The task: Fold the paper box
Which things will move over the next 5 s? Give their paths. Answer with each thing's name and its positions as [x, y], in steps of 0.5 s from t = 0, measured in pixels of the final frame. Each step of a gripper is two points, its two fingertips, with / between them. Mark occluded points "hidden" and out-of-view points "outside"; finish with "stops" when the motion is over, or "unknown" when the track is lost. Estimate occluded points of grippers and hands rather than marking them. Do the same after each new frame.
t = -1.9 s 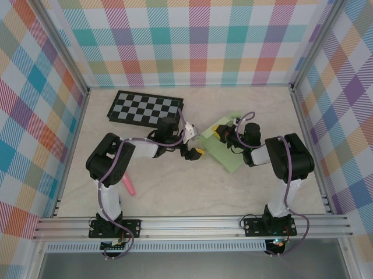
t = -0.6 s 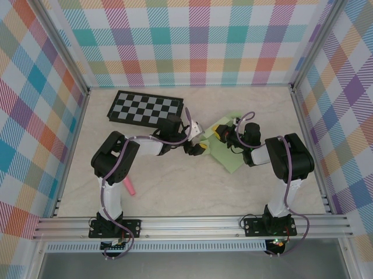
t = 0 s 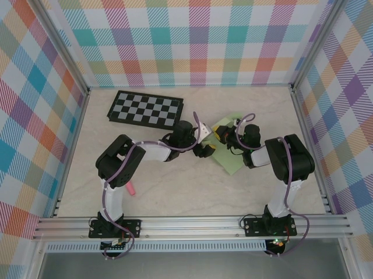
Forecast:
light green paper box: [227, 145] [228, 147] [229, 148] [229, 148] [231, 149] [232, 149] [233, 149] [231, 145] [227, 134] [222, 123] [214, 107]
robot's left gripper: [207, 136]/[215, 148] [207, 135]/[216, 145] [207, 138]/[213, 152] [204, 141]/[209, 154] [207, 143]/[213, 154] [208, 142]/[214, 149] [207, 141]/[214, 147] [208, 142]/[215, 146] [206, 140]/[213, 143] [200, 126]/[206, 127] [191, 118]/[197, 117]
robot's right gripper: [213, 130]/[213, 130] [215, 132]/[215, 132] [214, 132]/[214, 132] [214, 133]/[214, 133] [218, 134]/[218, 134] [219, 134]/[219, 134] [218, 134]/[218, 134] [219, 135]/[219, 135] [218, 137]/[219, 140] [232, 133]/[238, 135] [228, 128]/[239, 127]

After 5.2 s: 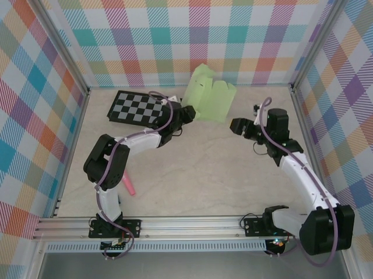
light green paper box: [209, 97] [202, 87] [206, 84] [205, 82] [204, 81] [203, 80] [203, 81] [199, 84] [198, 92] [204, 100] [210, 109]
robot's left gripper: [187, 112]/[192, 109] [191, 109]/[193, 106] [195, 107]/[198, 103] [197, 105]/[198, 101] [198, 105]/[200, 101] [198, 105]/[200, 101] [200, 107]/[203, 102] [204, 112]/[207, 106] [203, 119]/[208, 110] [193, 139]/[201, 126] [159, 130]/[176, 122]
robot's right gripper: [230, 123]/[239, 125] [223, 140]/[230, 146] [217, 117]/[227, 120] [213, 120]/[213, 127] [209, 112]/[207, 118] [204, 107]/[203, 113] [205, 105]/[204, 110] [209, 107]/[208, 111] [210, 113]/[210, 115] [220, 128]/[221, 131] [227, 131]/[227, 134]

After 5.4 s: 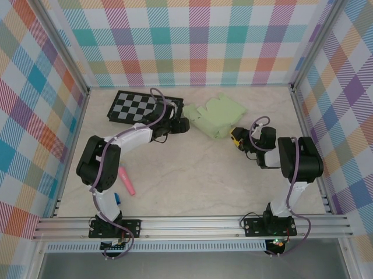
light green paper box: [214, 116] [214, 116] [214, 115] [212, 114] [211, 116] [211, 121] [211, 126] [216, 130] [215, 138] [214, 137] [212, 136]
black and grey chessboard: [146, 110] [146, 110] [146, 110] [146, 110] [146, 112] [148, 114] [149, 117] stops
robot's left gripper: [170, 126]/[186, 124] [170, 116]/[185, 111] [173, 110]/[186, 106] [168, 112]/[182, 109] [169, 117]/[183, 114] [172, 122]/[184, 121] [166, 135]/[182, 134] [175, 150]/[189, 149] [184, 158]/[194, 157] [185, 154]/[190, 153] [186, 152]/[187, 152]
robot's right gripper: [230, 131]/[232, 137] [226, 130]/[228, 141] [218, 123]/[222, 134] [218, 127]/[224, 133] [221, 133]/[227, 137] [223, 137]/[229, 139] [227, 141]/[232, 142] [238, 145]/[242, 146] [235, 149]/[242, 151] [245, 144]/[255, 149] [241, 146]/[247, 152]

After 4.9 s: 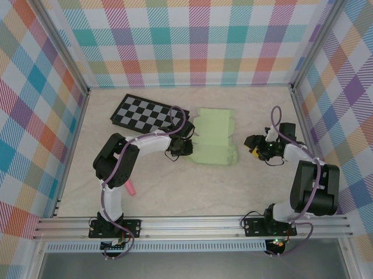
robot's left gripper: [186, 152]/[188, 152] [185, 151]/[186, 151] [185, 151]/[186, 150] [185, 150]/[186, 150] [185, 150]/[186, 150] [185, 150]/[186, 150] [185, 150]/[185, 150] [185, 150]/[185, 150] [185, 150]/[185, 150] [184, 150]/[186, 150] [172, 125]/[183, 122]
robot's right gripper: [243, 144]/[250, 150] [231, 146]/[241, 150] [230, 146]/[241, 148] [233, 151]/[241, 152] [233, 149]/[241, 150] [234, 150]/[237, 150] [234, 152]/[239, 153] [237, 153]/[237, 153] [233, 152]/[233, 152] [231, 151]/[231, 151] [237, 147]/[237, 147]

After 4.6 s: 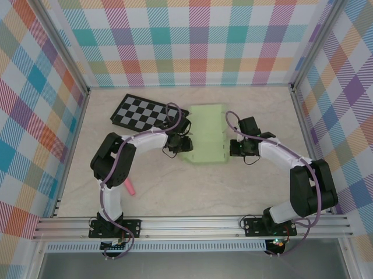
light green paper box: [207, 134] [207, 137] [206, 130] [207, 129] [202, 129] [203, 135] [206, 140] [208, 145] [209, 146] [209, 145] [212, 146]
robot's left gripper: [182, 149]/[188, 148] [173, 122]/[183, 121] [179, 127]/[187, 128] [176, 130]/[185, 131] [181, 125]/[188, 127] [185, 124]/[188, 125] [191, 132]/[192, 134] [193, 139]/[193, 140] [194, 143]/[194, 143] stops
robot's right gripper: [233, 150]/[233, 150] [238, 146]/[238, 146] [239, 141]/[239, 141] [240, 141]/[241, 141] [237, 139]/[238, 139] [236, 143]/[236, 143] [234, 144]/[234, 144] [232, 149]/[233, 149] [227, 148]/[233, 145] [240, 154]/[246, 156] [233, 158]/[235, 162]

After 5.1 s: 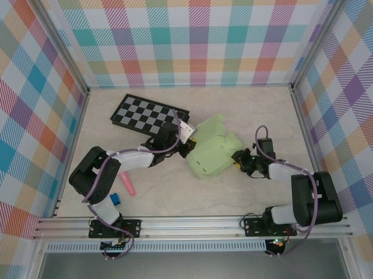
light green paper box: [213, 146] [214, 144] [214, 144] [215, 143] [216, 145] [215, 144] [215, 142] [214, 141] [224, 146] [225, 157] [225, 157]
robot's left gripper: [196, 142]/[196, 142] [199, 143]/[200, 143] [202, 143]/[202, 143] [201, 141]/[202, 142] [198, 139]/[198, 139] [198, 138]/[198, 138] [200, 136]/[200, 136] [193, 131]/[203, 138] [167, 105]/[181, 108] [189, 112]/[198, 115] [206, 112]/[213, 120]
robot's right gripper: [232, 158]/[234, 162] [228, 147]/[231, 151] [228, 149]/[230, 152] [226, 148]/[231, 152] [238, 137]/[246, 142] [242, 141]/[251, 146] [237, 139]/[243, 139] [238, 139]/[239, 139] [243, 123]/[243, 123] [229, 133]/[226, 125] [245, 117]/[254, 111]

